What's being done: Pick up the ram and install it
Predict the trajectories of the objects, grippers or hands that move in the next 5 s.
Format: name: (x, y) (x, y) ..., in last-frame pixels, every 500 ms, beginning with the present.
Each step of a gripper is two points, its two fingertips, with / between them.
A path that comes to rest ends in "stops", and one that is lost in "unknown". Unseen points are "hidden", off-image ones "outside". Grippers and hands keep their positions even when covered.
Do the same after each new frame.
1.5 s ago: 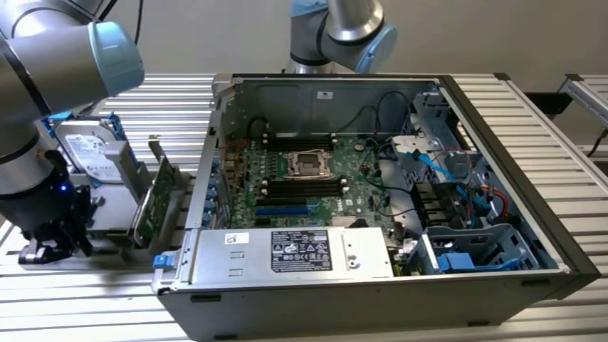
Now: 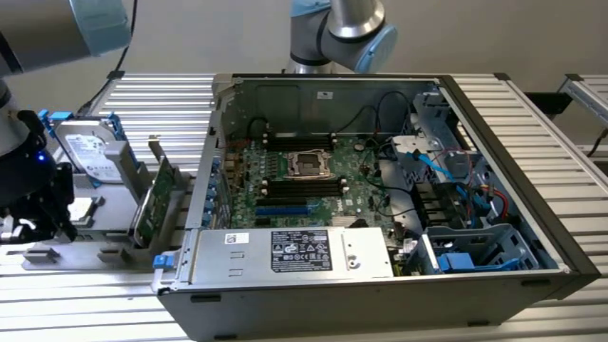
green RAM stick: (49, 237) (50, 229) (50, 221) (51, 213) (54, 205) (61, 199) (68, 192) (77, 185) (86, 178) (98, 172) (112, 168)
gripper: (69, 237)/(67, 240) (62, 230)/(61, 233) (59, 222)/(58, 225) (64, 214)/(62, 218) (70, 208)/(69, 211) (77, 201)/(75, 204) (85, 193)/(84, 197) (94, 186)/(93, 189) (103, 178)/(102, 181) (114, 171)/(113, 174) (129, 167)/(128, 170)

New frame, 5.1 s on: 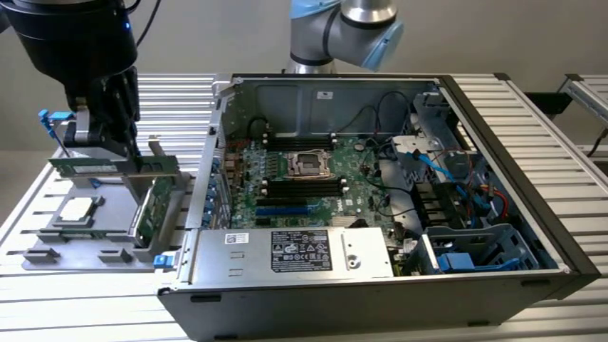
green RAM stick: (115, 167) (131, 165) (148, 164) (163, 162) (178, 160) (193, 158) (209, 157) (222, 152) (234, 147) (246, 141) (259, 136)
gripper: (133, 166)/(132, 169) (149, 165)/(148, 168) (166, 164)/(165, 167) (183, 162)/(183, 165) (200, 162)/(200, 165) (214, 161)/(214, 164) (225, 159)/(225, 162) (235, 150)/(235, 153) (246, 146)/(246, 148) (259, 141)/(259, 144) (272, 135)/(272, 138)

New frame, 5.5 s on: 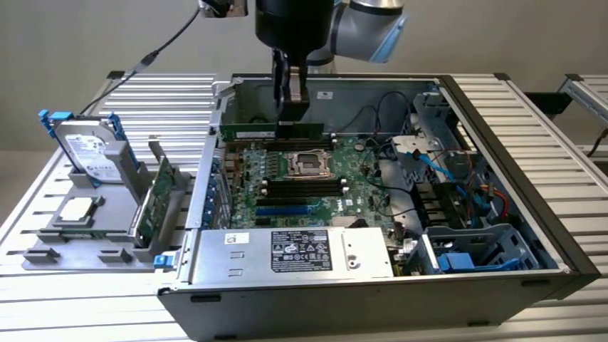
green RAM stick: (272, 132) (277, 130) (283, 127) (290, 125) (297, 123) (304, 121) (309, 120) stops
gripper: (283, 132)/(283, 135) (288, 130)/(289, 132) (293, 127)/(293, 129) (297, 124)/(298, 126) (303, 121)/(304, 123) (312, 119)/(313, 121) (318, 118)/(319, 120) stops

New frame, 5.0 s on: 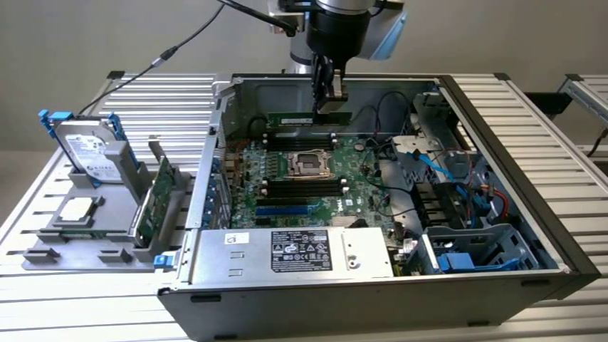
green RAM stick: (310, 120) (309, 121) (310, 126) (310, 135) (309, 142) (309, 149) (308, 153) (306, 158) (306, 162) (305, 165) (305, 169)
gripper: (318, 119)/(318, 121) (318, 119)/(318, 121) (317, 125)/(318, 127) (318, 133)/(318, 135) (318, 143)/(319, 145) (318, 148)/(318, 150) (316, 152)/(316, 155) (315, 157)/(316, 159) (314, 162)/(315, 164) (314, 165)/(314, 168) (313, 169)/(314, 171)

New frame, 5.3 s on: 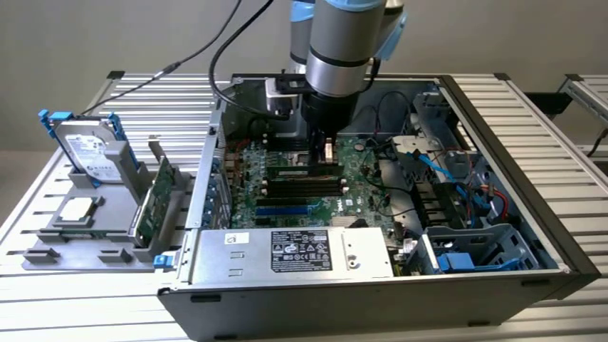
green RAM stick: (305, 172) (305, 176) (304, 179) (304, 181) stops

